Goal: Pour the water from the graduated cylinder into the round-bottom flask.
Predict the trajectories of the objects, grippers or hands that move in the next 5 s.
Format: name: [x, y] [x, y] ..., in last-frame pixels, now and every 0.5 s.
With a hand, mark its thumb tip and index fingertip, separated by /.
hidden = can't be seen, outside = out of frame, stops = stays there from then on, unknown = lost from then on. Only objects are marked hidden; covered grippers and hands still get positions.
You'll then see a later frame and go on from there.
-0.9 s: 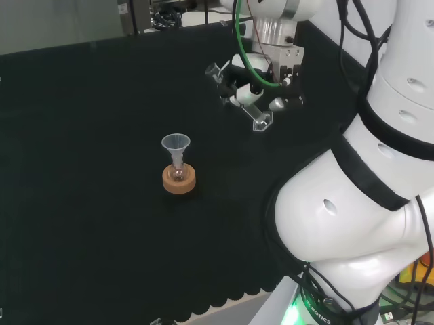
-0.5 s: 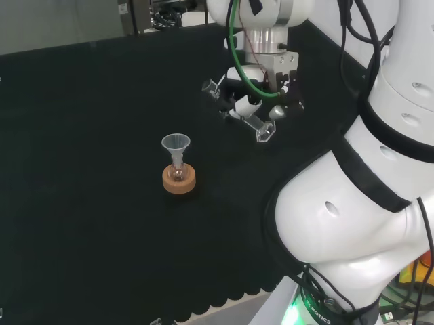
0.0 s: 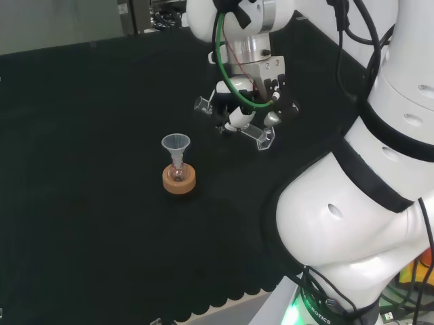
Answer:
clear graduated cylinder: [234, 122] [231, 131] [227, 132] [224, 132] [222, 130] [223, 129] [221, 127] [220, 126] [220, 124] [220, 122] [220, 119]
five-fingered robot hand: [229, 127]/[220, 129] [227, 136]/[218, 139] [223, 139]/[215, 142] [220, 140]/[213, 143] [218, 139]/[212, 142] [218, 138]/[212, 142] [216, 137]/[211, 141] [215, 137]/[211, 141] [216, 136]/[211, 140] [215, 134]/[211, 138] [215, 131]/[211, 136]

